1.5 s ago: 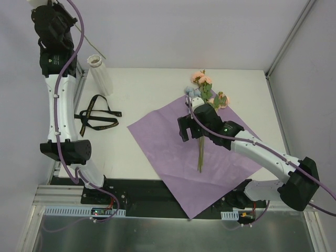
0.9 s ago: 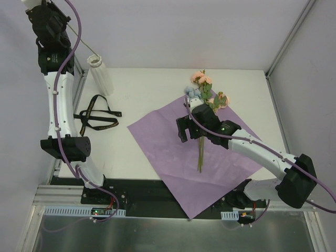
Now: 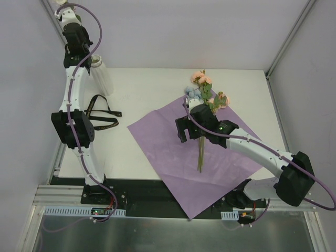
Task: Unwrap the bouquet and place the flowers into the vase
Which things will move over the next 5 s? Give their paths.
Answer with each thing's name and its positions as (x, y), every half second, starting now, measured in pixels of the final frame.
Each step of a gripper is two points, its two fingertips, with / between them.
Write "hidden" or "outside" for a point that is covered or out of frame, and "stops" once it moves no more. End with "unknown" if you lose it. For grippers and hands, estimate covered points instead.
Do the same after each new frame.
white flower stem: (70, 22) (68, 25) (65, 28) stops
blue flower stem: (196, 122) (196, 122) (196, 122) (196, 122) (196, 122) (196, 121) (196, 121) (195, 120) (187, 112) (168, 116) (165, 116)
robot's left gripper: (80, 35)/(80, 35) (81, 55)/(93, 50) (97, 79)/(109, 73) (143, 136)/(151, 136) (147, 140)/(155, 141) (147, 141)/(155, 141) (148, 141)/(156, 141) (148, 141)/(156, 141) (152, 138)/(158, 137) (170, 132)/(175, 132) (176, 123)/(178, 122)
robot's right gripper: (179, 135)/(195, 128) (180, 135)/(196, 129) (182, 139)/(198, 133) (188, 141)/(203, 139) (199, 137)/(206, 137) (198, 137)/(203, 137) (197, 133)/(202, 132) (198, 134)/(198, 134) (200, 118)/(200, 118) (181, 136)/(181, 136) (180, 141)/(180, 140)

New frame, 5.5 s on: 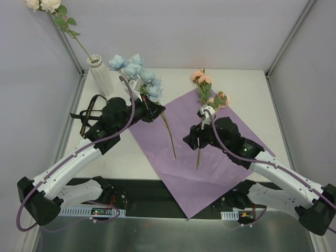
blue flower stem: (148, 96) (73, 26) (63, 9) (66, 16) (71, 30) (71, 37) stops
long peach rose stem: (203, 113) (203, 113) (203, 113) (203, 113) (203, 113) (203, 113) (203, 113) (203, 113) (203, 113) (200, 105) (197, 70)
robot's left gripper: (164, 106)/(164, 106) (93, 30)/(94, 30) (74, 5)/(75, 5) (79, 19)/(79, 19) (78, 47)/(96, 41) (86, 74)/(104, 63) (140, 125)/(150, 122) (160, 162)/(171, 163) (166, 160)/(177, 162) (167, 159)/(178, 161) (166, 151)/(178, 154)
robot's right gripper: (184, 138)/(192, 133) (185, 140)/(194, 135) (186, 140)/(195, 135) (185, 140)/(194, 136) (185, 140)/(194, 136) (185, 139)/(195, 135) (201, 138)/(208, 138) (203, 119)/(209, 119) (200, 125)/(204, 125) (202, 127)/(202, 127) (200, 101)/(200, 101)

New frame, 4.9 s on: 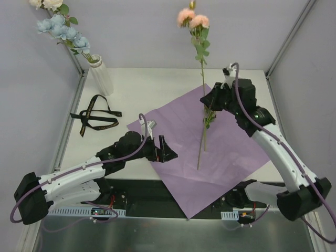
long peach rose stem: (200, 66) (176, 98) (156, 124) (152, 119) (133, 97) (92, 50) hidden hidden (77, 26) (83, 35) (86, 37)
robot's left gripper: (165, 153)/(177, 155) (174, 139)/(181, 143) (170, 130)/(175, 133) (166, 123)/(168, 124) (159, 107)/(159, 107) (110, 52)/(110, 52) (80, 7)/(81, 7) (78, 14)/(78, 14) (77, 38)/(89, 35) (83, 70)/(100, 59) (131, 122)/(142, 116)
robot's right gripper: (201, 100)/(202, 100) (183, 138)/(183, 138) (183, 141)/(183, 141) (182, 143)/(182, 143) (179, 142)/(190, 132) (183, 139)/(198, 132) (184, 137)/(199, 131) (184, 136)/(199, 130) (184, 136)/(199, 130) (185, 139)/(200, 135) (192, 142)/(207, 143)

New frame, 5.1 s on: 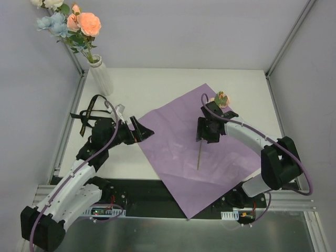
short peach rose stem: (211, 125) (211, 125) (212, 116) (181, 110) (175, 112) (174, 111) (153, 91) (80, 44) (46, 34) (50, 33) (57, 36)
robot's left gripper: (142, 134)/(153, 131) (151, 149)/(162, 148) (152, 146)/(162, 145) (163, 130)/(169, 131) (168, 115)/(175, 114) (172, 108)/(174, 108) (162, 97)/(162, 97) (85, 48)/(85, 48) (49, 33)/(50, 33) (52, 29)/(53, 29) (63, 38)/(63, 37)
robot's right gripper: (197, 140)/(207, 142) (199, 138)/(204, 139) (205, 126)/(205, 126) (189, 133)/(189, 133) (185, 138)/(185, 138) (185, 139)/(185, 139) (183, 143)/(195, 134) (182, 143)/(195, 134) stops

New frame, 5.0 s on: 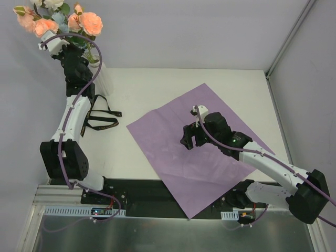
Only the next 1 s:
short peach rose stem: (58, 37) (68, 54) (74, 56)
robot's left gripper: (63, 38)/(64, 38) (73, 67)/(88, 53) (97, 88)/(108, 77)
robot's right gripper: (181, 141)/(194, 133) (181, 141)/(193, 134) (186, 140)/(202, 133)

